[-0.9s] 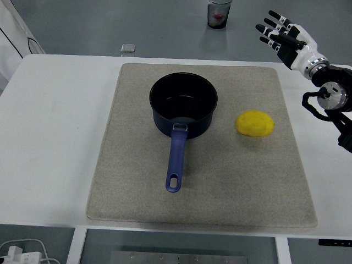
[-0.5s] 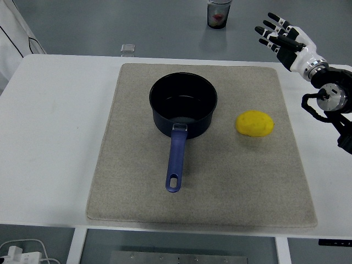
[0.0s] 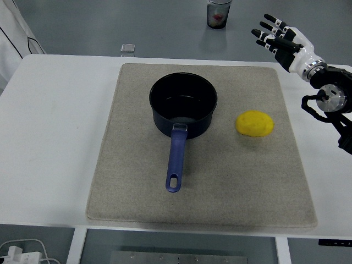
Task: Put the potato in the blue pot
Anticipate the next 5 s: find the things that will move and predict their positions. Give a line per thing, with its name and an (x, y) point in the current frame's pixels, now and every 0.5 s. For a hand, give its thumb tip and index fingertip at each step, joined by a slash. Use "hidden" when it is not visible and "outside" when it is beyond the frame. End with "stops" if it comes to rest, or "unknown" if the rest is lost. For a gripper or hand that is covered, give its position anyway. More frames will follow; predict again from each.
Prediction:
five-fingered robot hand: (252, 31)/(265, 15) (248, 40)/(260, 20) (245, 42)/(257, 14) (235, 50)/(244, 16) (232, 65)/(233, 25) (242, 98)/(233, 59) (246, 128)/(228, 93) (262, 135)/(243, 102) (260, 138)/(242, 105) (259, 140)/(241, 110) (259, 134)/(243, 110)

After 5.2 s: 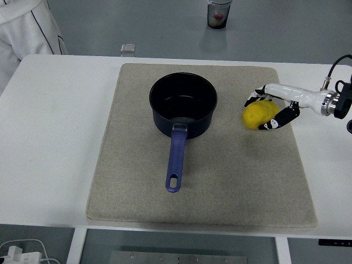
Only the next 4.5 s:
yellow potato: (261, 115) (243, 85) (208, 77) (189, 80) (181, 91) (181, 90) (181, 97) (178, 107) stops
five-fingered robot hand: (259, 128)/(245, 106) (242, 99)/(226, 76) (209, 92)/(191, 68) (191, 95)/(173, 72) (184, 106)/(166, 82) (184, 104)/(162, 75) (184, 103)/(160, 67) (186, 93)/(167, 55) (203, 74)/(197, 34) (222, 65)/(226, 27)

